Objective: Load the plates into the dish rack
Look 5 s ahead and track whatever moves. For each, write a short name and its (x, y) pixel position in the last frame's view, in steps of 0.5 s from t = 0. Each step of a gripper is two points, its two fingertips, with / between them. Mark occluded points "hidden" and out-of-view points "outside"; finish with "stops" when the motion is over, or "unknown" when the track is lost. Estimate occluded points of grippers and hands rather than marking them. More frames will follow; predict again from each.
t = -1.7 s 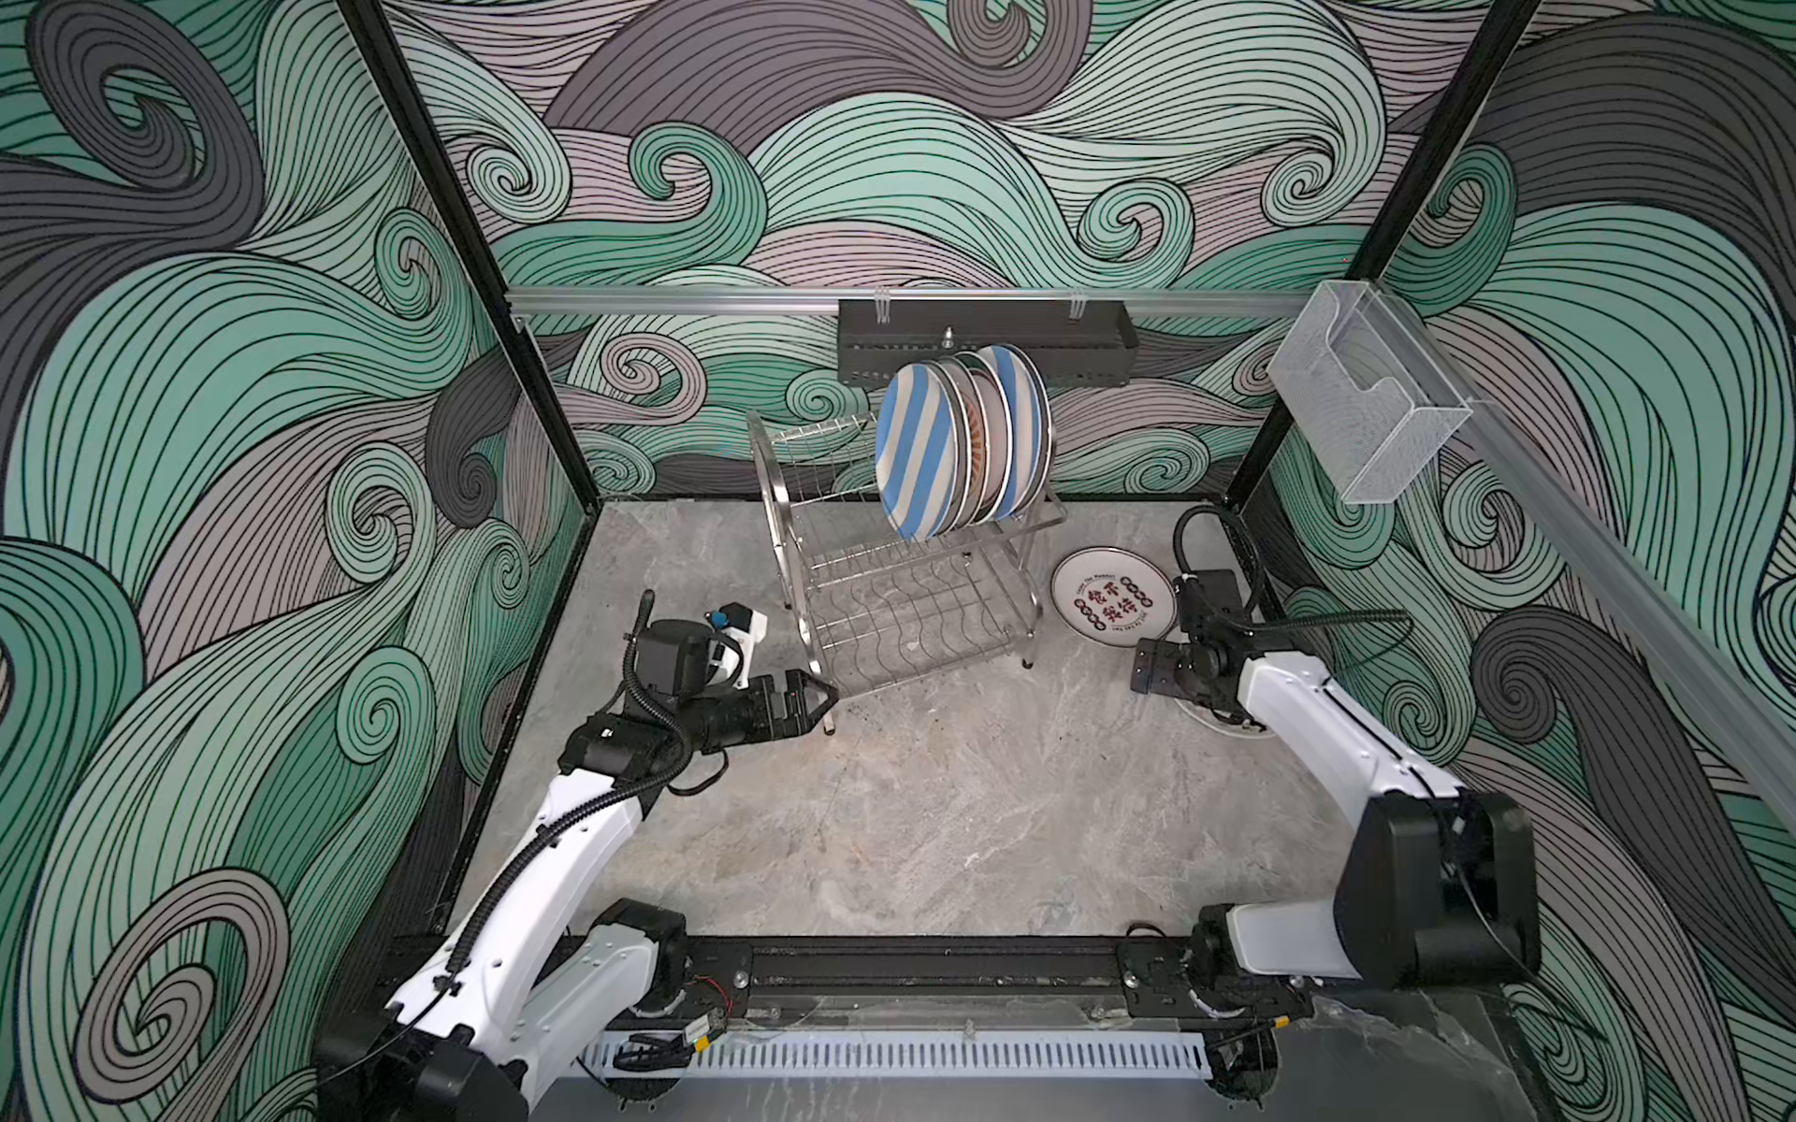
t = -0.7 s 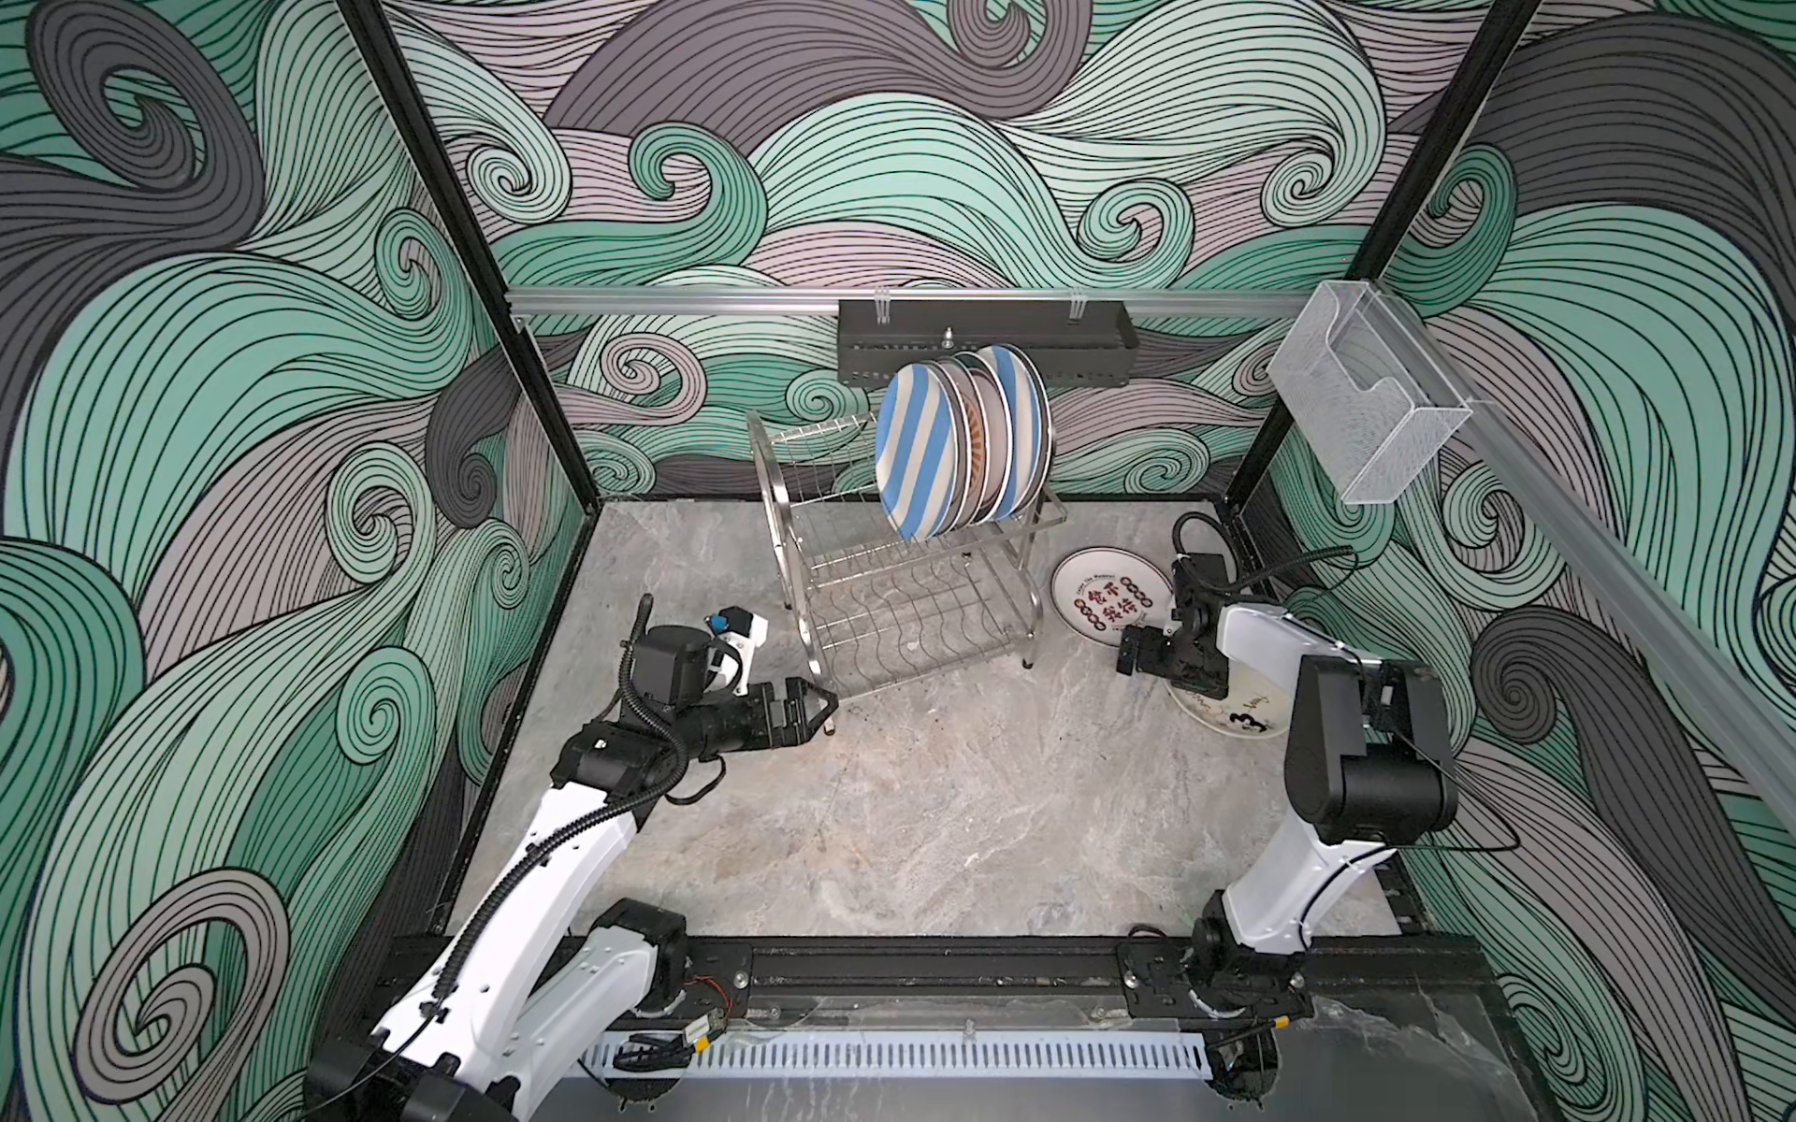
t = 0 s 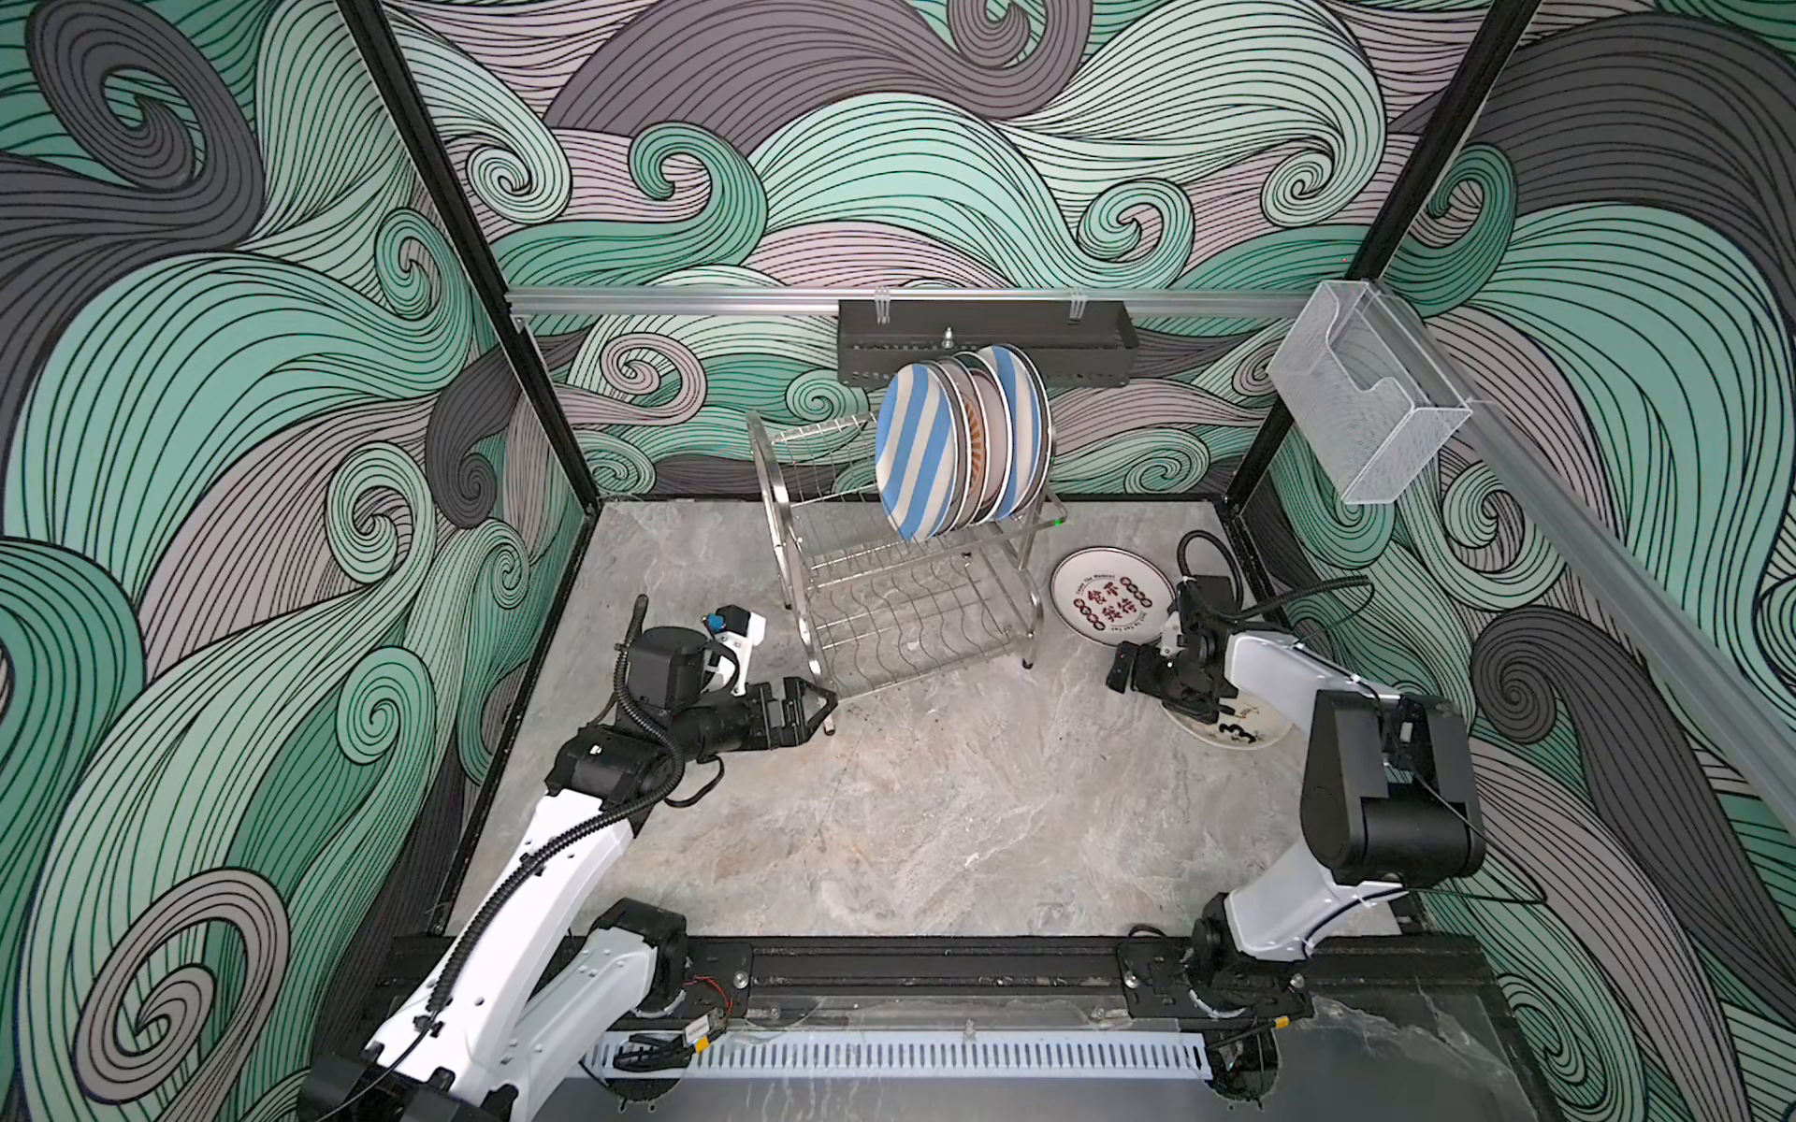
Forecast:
cream floral plate: (1229, 696) (1171, 727) (1104, 763) (1053, 788) (1050, 788) (1050, 788) (1050, 788) (1050, 788) (1050, 784) (1051, 778) (1059, 766)
robot's left gripper: (784, 703)/(837, 701) (784, 703)/(836, 702) (785, 707)/(837, 705) (789, 718)/(841, 716) (843, 774)/(897, 780) (900, 768)/(957, 786) (940, 767)/(997, 790) (965, 758)/(1019, 784) (980, 761)/(1033, 788) stops
robot's right gripper: (1108, 683)/(1170, 706) (1057, 729)/(1117, 749) (992, 778)/(1047, 791) (937, 794)/(990, 798) (1079, 781)/(1132, 808) (1092, 805)/(1136, 838) (1092, 798)/(1119, 826) (1098, 802)/(1117, 824) (1100, 807)/(1108, 817) (1096, 793)/(1100, 800) (1107, 785)/(1110, 788)

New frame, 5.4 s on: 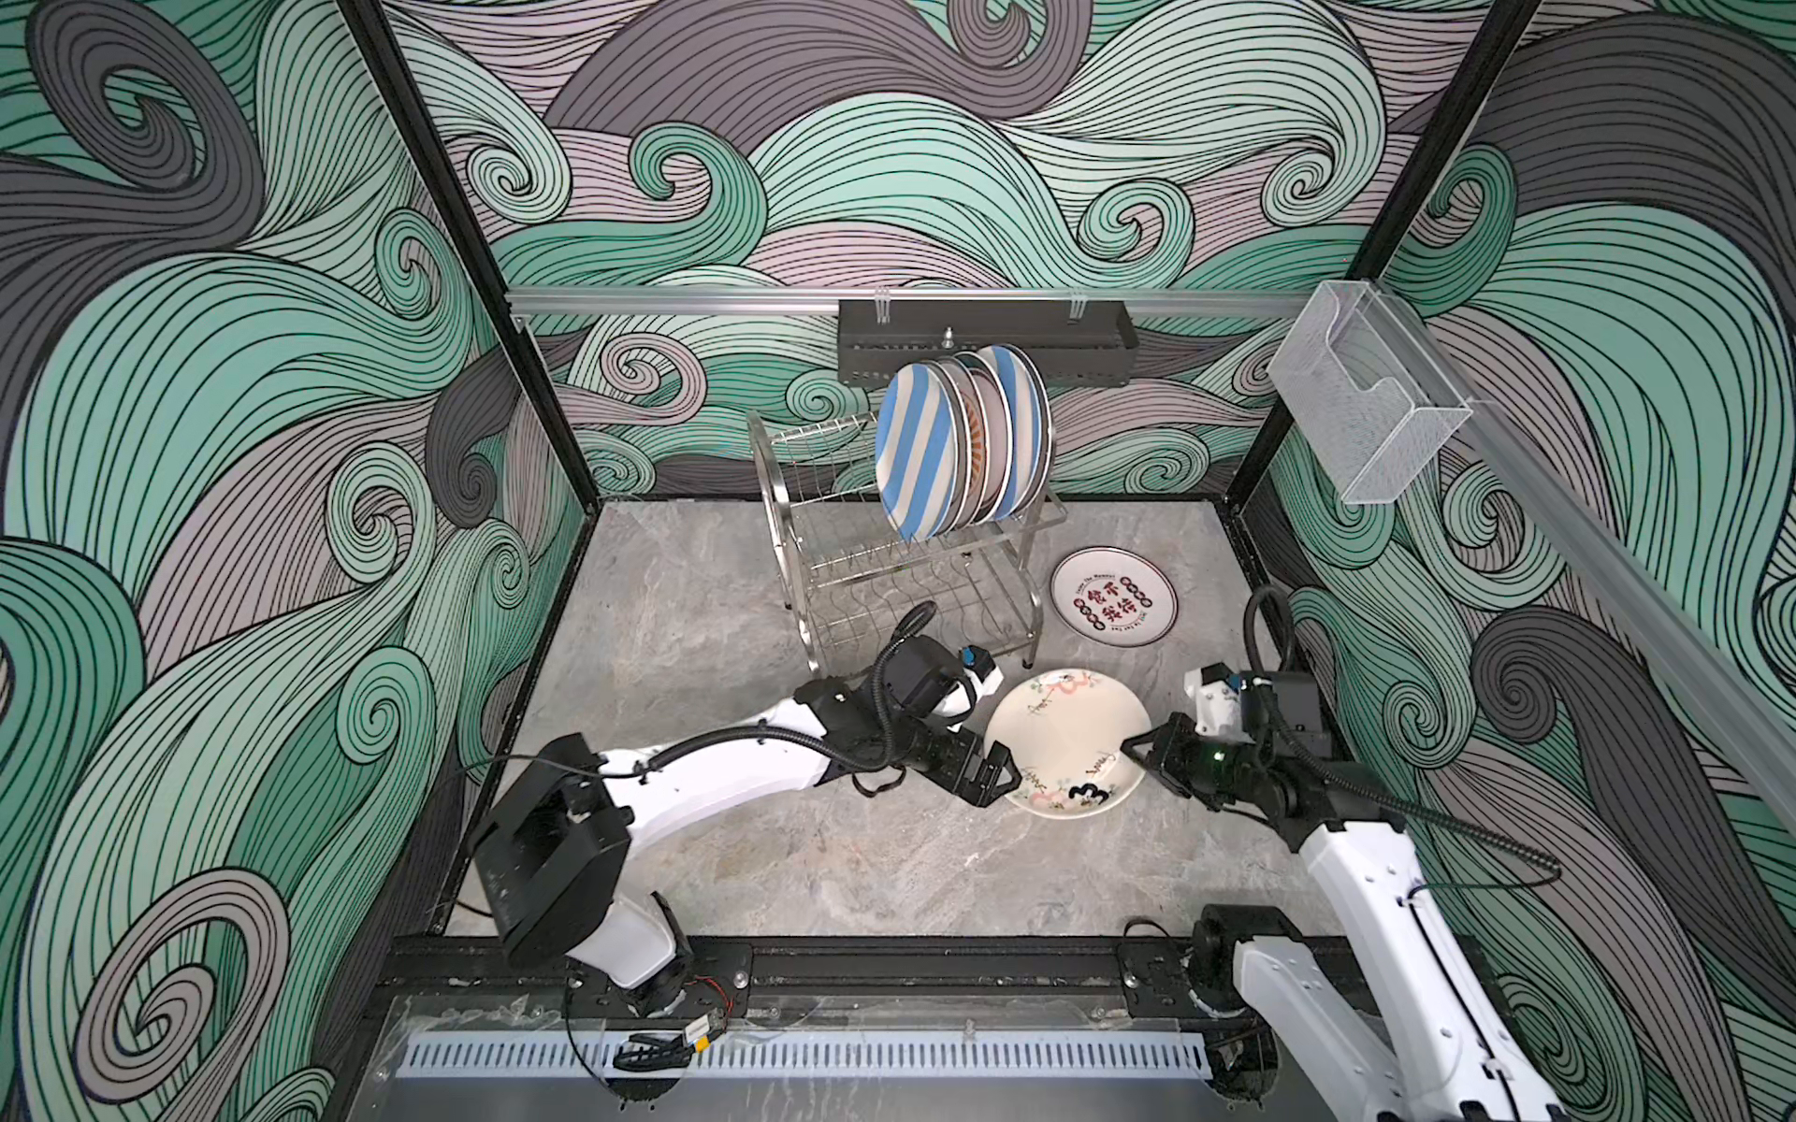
cream floral plate: (1069, 743) (1020, 686) (947, 550) (890, 439) (884, 436) (881, 437) (880, 444) (879, 452) (887, 457) stops
robot's left gripper: (964, 748)/(1017, 781) (820, 705)/(876, 720) (776, 714)/(834, 720) (769, 714)/(828, 722) (767, 714)/(827, 722) (767, 713)/(826, 722) (767, 714)/(826, 723) (767, 714)/(826, 724) (767, 714)/(826, 724) (767, 713)/(827, 722) (771, 702)/(829, 707)
robot's right gripper: (1124, 747)/(1127, 750) (1104, 654)/(1107, 655) (998, 542)/(1002, 541) (941, 406)/(948, 405) (926, 408)/(933, 406) (923, 403)/(929, 401) (916, 410)/(921, 409) (910, 414)/(918, 412) (892, 399)/(929, 391) (913, 403)/(966, 390) (1083, 467)/(1138, 462)

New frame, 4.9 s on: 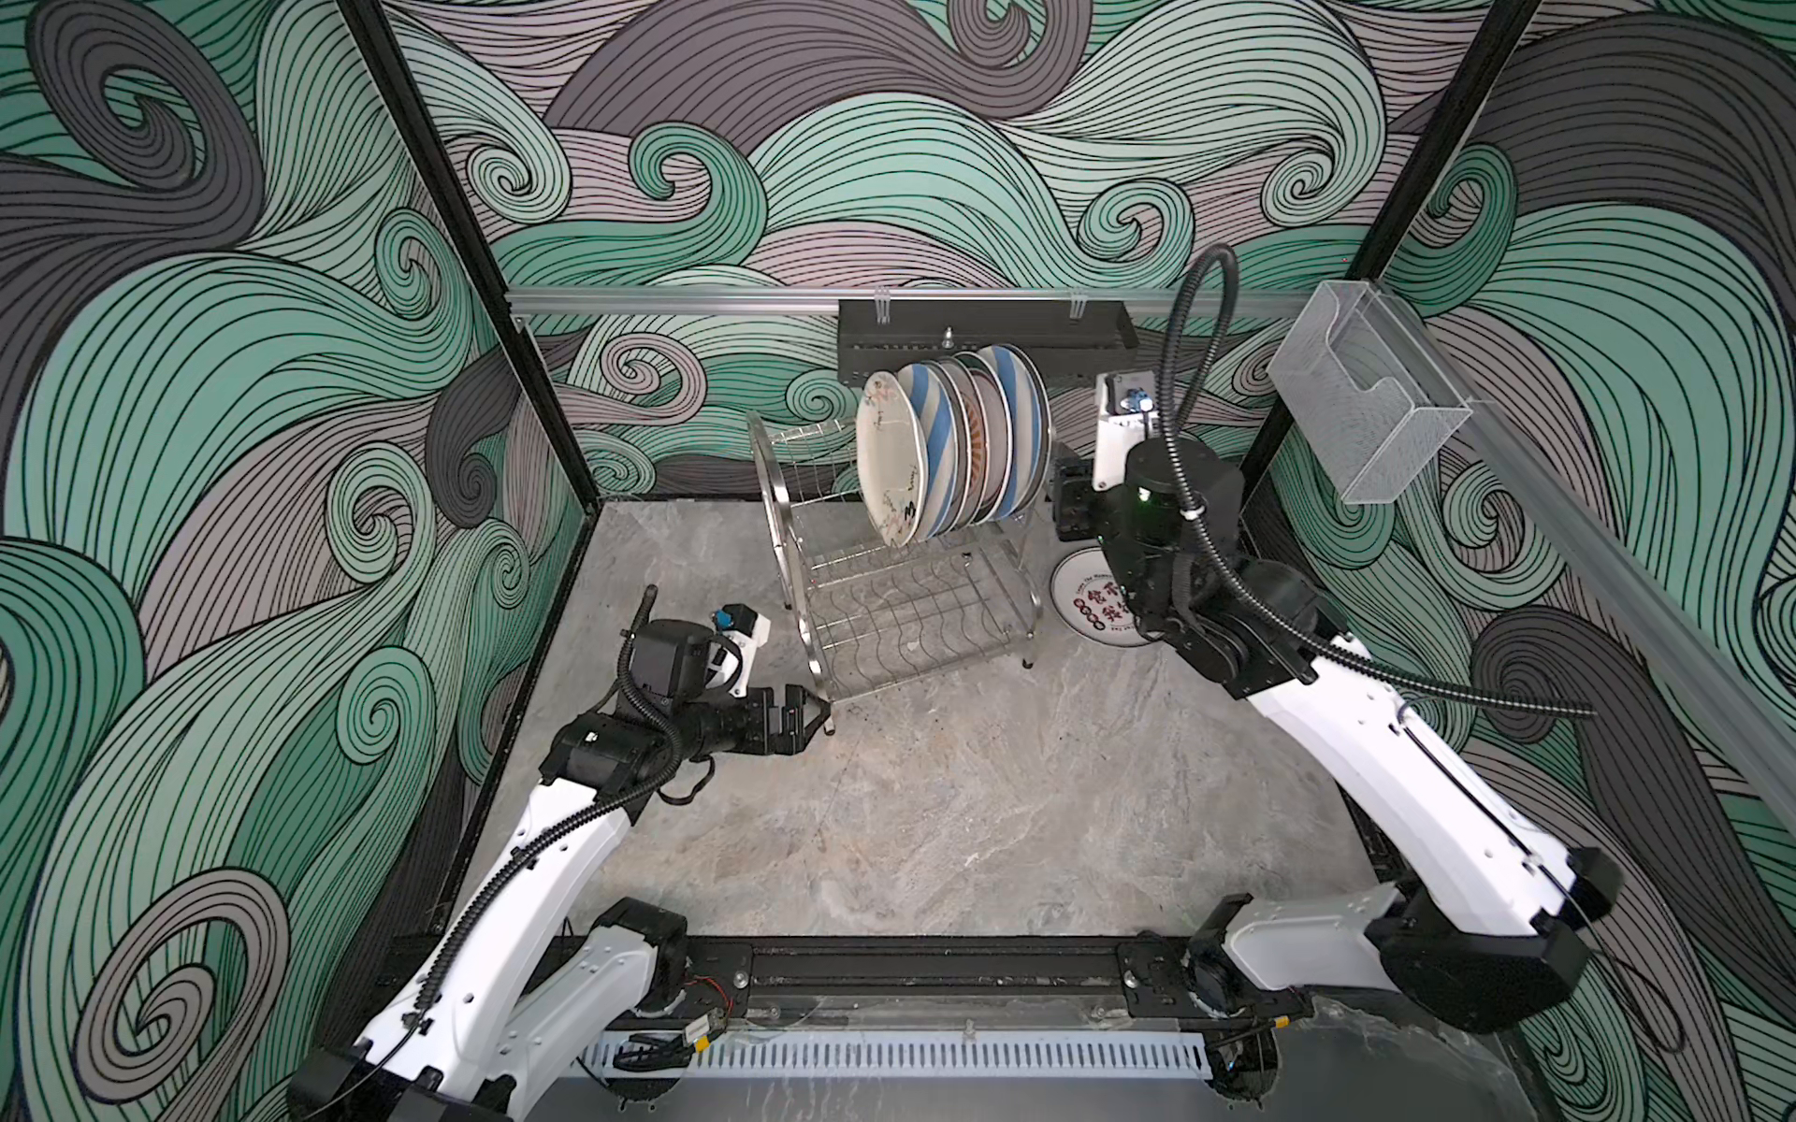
white plate with red characters: (1114, 595) (1114, 595) (1113, 595) (1112, 595) (1112, 598) (1114, 602) (1123, 630) (1133, 676) (1127, 725) (1085, 765) (1003, 788)
robot's right gripper: (1059, 448)/(1114, 441) (1111, 628)/(1187, 629) (1101, 640)/(1170, 654) (1079, 594)/(1136, 613) (1073, 609)/(1127, 630) (1075, 614)/(1129, 635) (1078, 643)/(1134, 665) (1076, 695)/(1133, 720) (1046, 746)/(1107, 764) (979, 756)/(1036, 767) (900, 756)/(950, 763)

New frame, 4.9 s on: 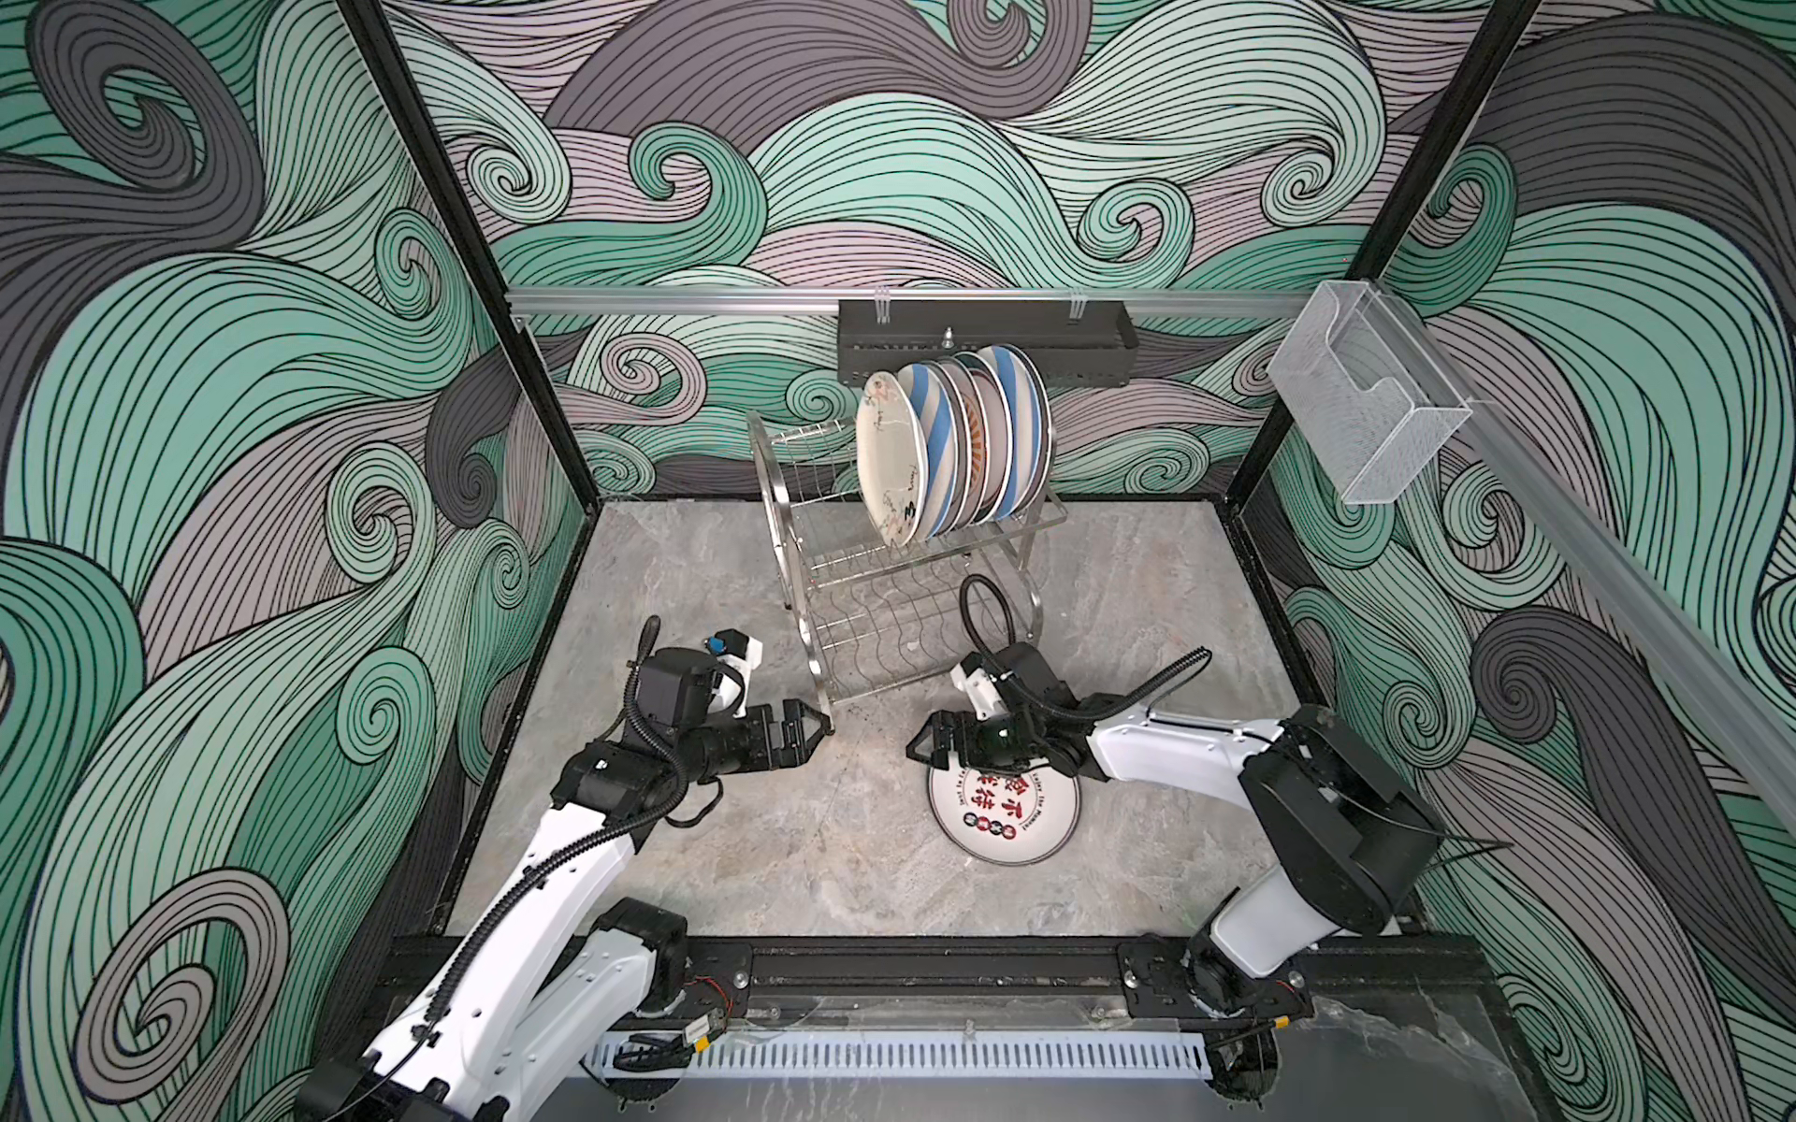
white plate with red characters: (1005, 788) (995, 788) (993, 788) (993, 788) (993, 788) (993, 788) (998, 788) (1016, 766) (1021, 712) (931, 597) (869, 435)
robot's left gripper: (774, 728)/(830, 722) (813, 757)/(869, 758) (848, 766)/(906, 776) (881, 760)/(939, 774) (900, 762)/(955, 779) (920, 771)/(974, 792) (927, 778)/(981, 800) (924, 770)/(979, 794) (830, 705)/(890, 723) (732, 698)/(793, 692) (738, 708)/(797, 703)
robot's right gripper: (909, 754)/(959, 762) (956, 747)/(1012, 750) (1060, 806)/(1106, 827) (1047, 796)/(1081, 817) (1042, 793)/(1066, 809) (1041, 795)/(1056, 806) (1055, 802)/(1059, 804) (1075, 786)/(1077, 788) (1100, 711)/(1102, 712) (1011, 594)/(1014, 593) (938, 416)/(943, 415)

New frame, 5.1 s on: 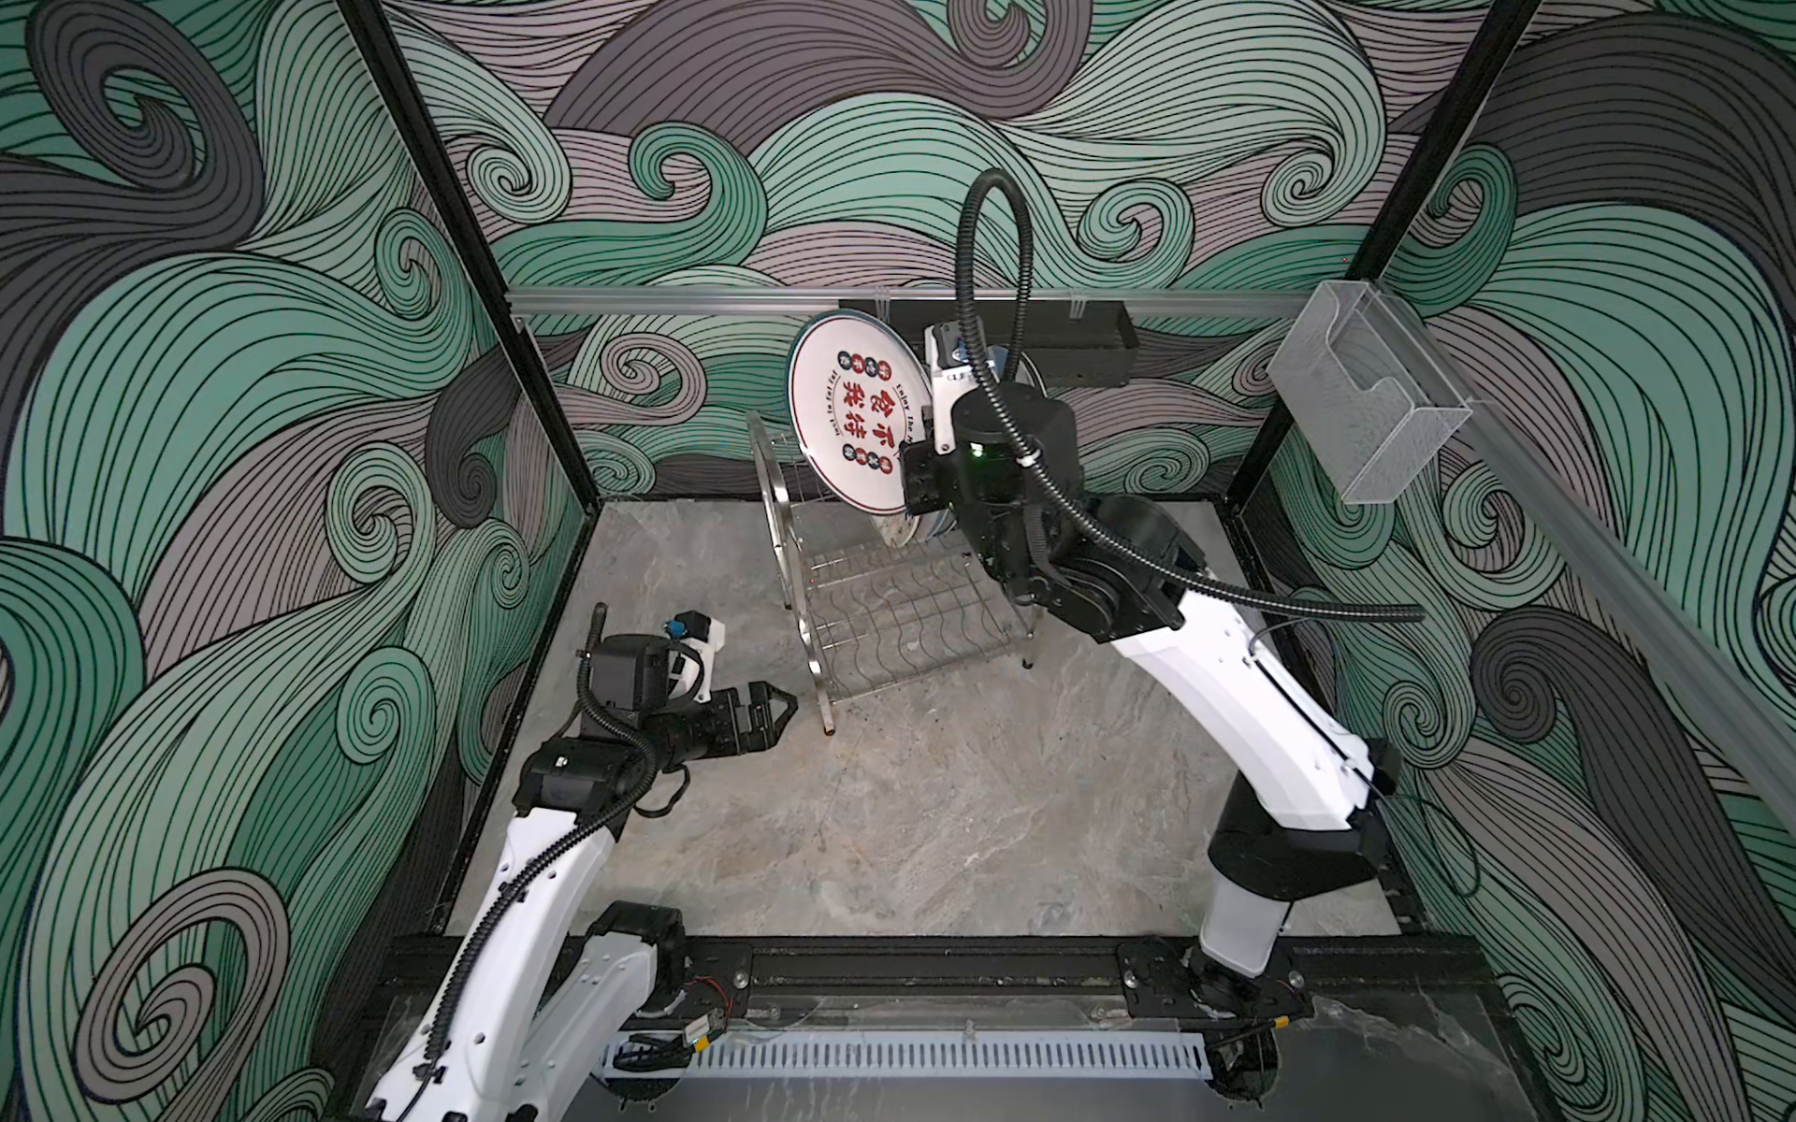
white plate with red characters: (862, 412) (845, 412) (840, 427) (842, 440) (848, 446) (852, 450) (863, 457) stops
robot's left gripper: (738, 708)/(797, 702) (743, 712)/(801, 707) (752, 712)/(806, 709) (751, 711)/(806, 710) (752, 711)/(806, 711) (752, 711)/(806, 711) (752, 711)/(806, 711) (748, 710)/(804, 709) (692, 698)/(760, 686) (620, 688)/(689, 664) (644, 666)/(708, 656)
robot's right gripper: (931, 411)/(936, 409) (897, 412)/(902, 411) (881, 430)/(885, 430) (883, 436)/(887, 436) (889, 445)/(893, 444) (890, 451)/(894, 451) (894, 461)/(911, 459) (860, 472)/(907, 462) (1128, 542)/(1219, 537) (1177, 666)/(1254, 685) (1154, 629)/(1228, 643)

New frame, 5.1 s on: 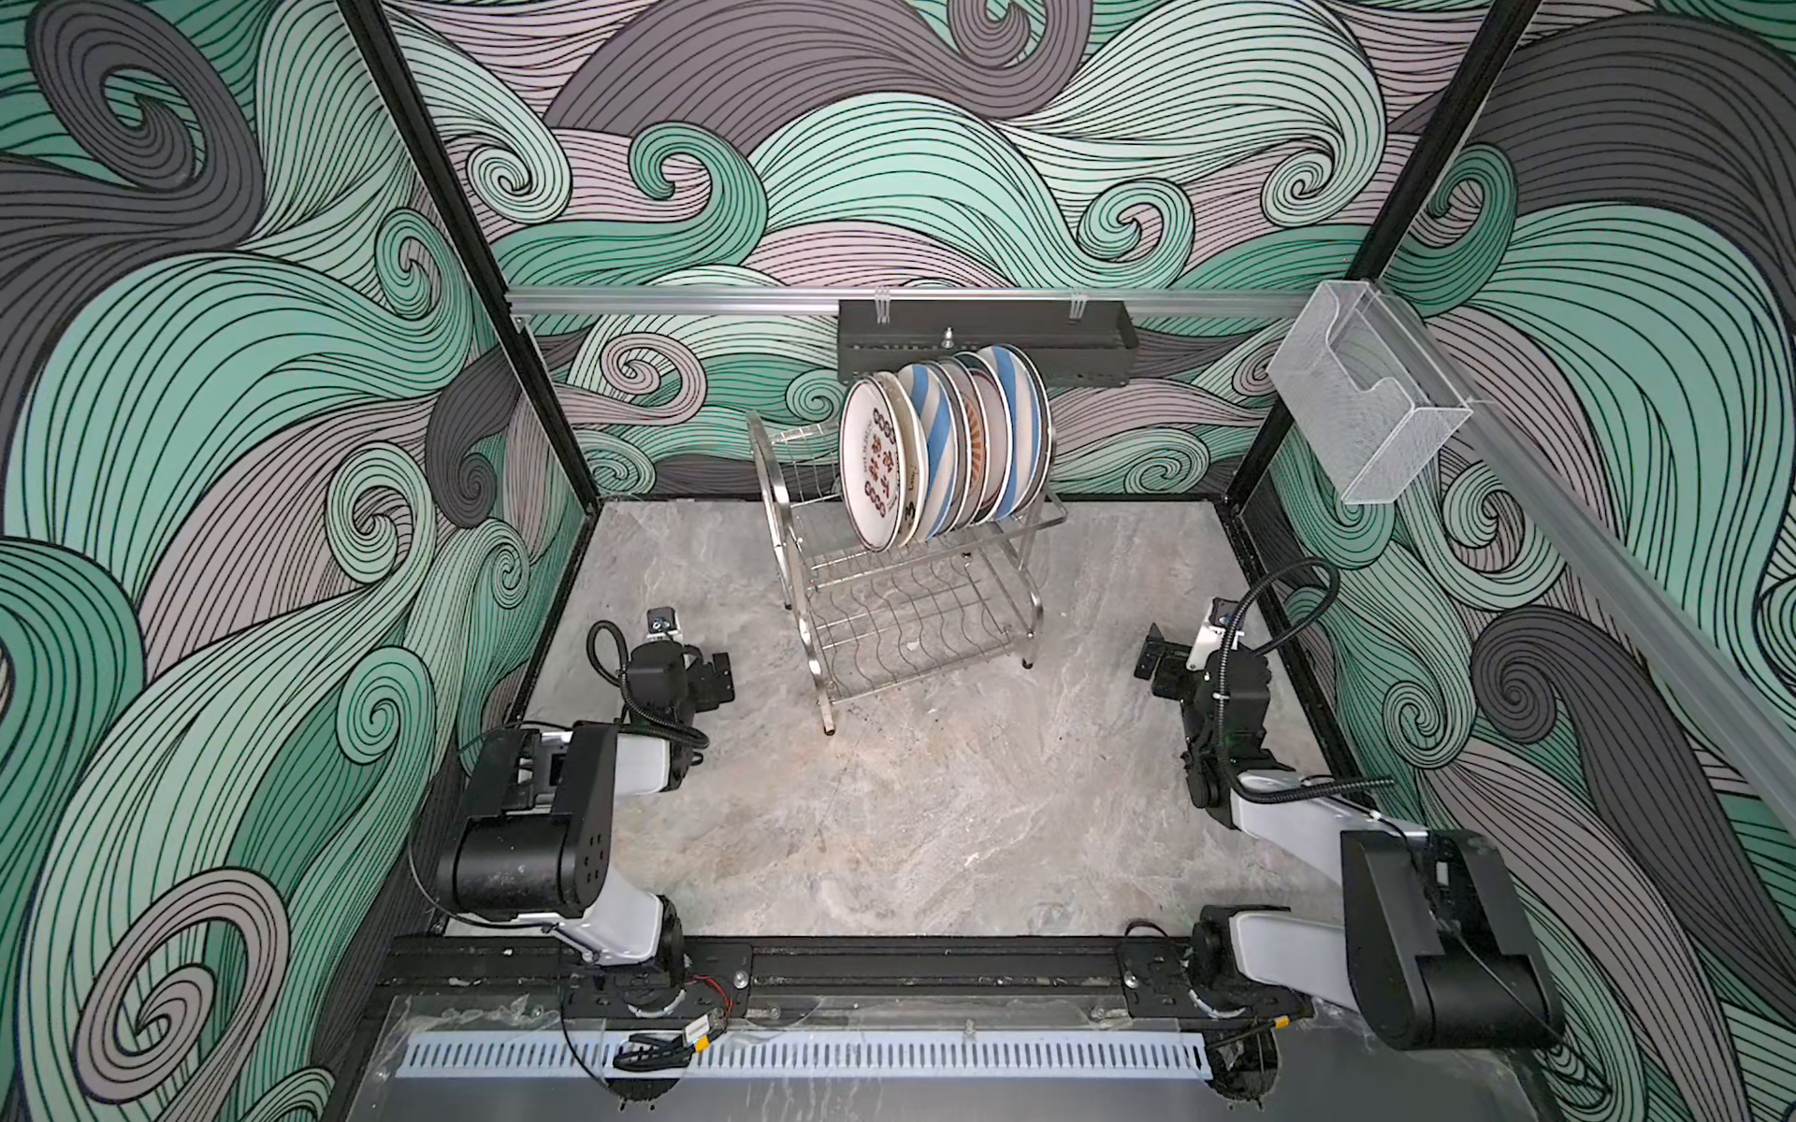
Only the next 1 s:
robot's right gripper: (1154, 629)/(1227, 643) (1118, 642)/(1185, 646) (1114, 642)/(1181, 644)

